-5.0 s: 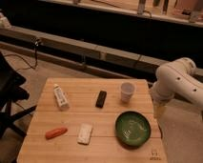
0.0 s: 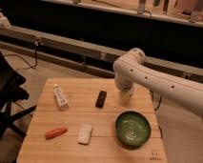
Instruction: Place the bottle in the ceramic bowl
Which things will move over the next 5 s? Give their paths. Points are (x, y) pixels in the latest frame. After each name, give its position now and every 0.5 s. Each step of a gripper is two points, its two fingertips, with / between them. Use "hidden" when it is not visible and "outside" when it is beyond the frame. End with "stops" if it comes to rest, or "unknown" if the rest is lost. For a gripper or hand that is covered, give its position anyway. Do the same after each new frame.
robot's right gripper: (125, 103)/(118, 83) (120, 102)/(113, 82) (117, 101)/(109, 82) (110, 100)/(102, 80) (101, 98)/(93, 79) (94, 98)/(85, 79) (86, 98)/(79, 80) (83, 98)/(77, 80) (79, 98)/(72, 81) (79, 98)/(69, 81) (78, 98)/(64, 85)

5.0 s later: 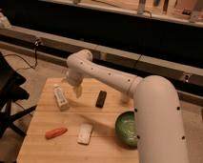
robot's right gripper: (78, 98)/(64, 85) (76, 97)/(58, 86) (75, 100)/(59, 88) (74, 99)/(57, 89) (73, 100)/(56, 91) (73, 101)/(56, 92) (73, 102)/(56, 93) (73, 102)/(56, 94) (73, 102)/(56, 94) (73, 102)/(57, 94) (71, 101)/(59, 96)

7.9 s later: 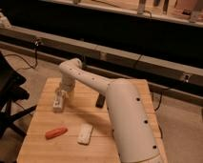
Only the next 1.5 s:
robot's right gripper: (74, 102)/(58, 94) (74, 102)/(59, 95) (64, 102)/(46, 98) (66, 104)/(48, 100)

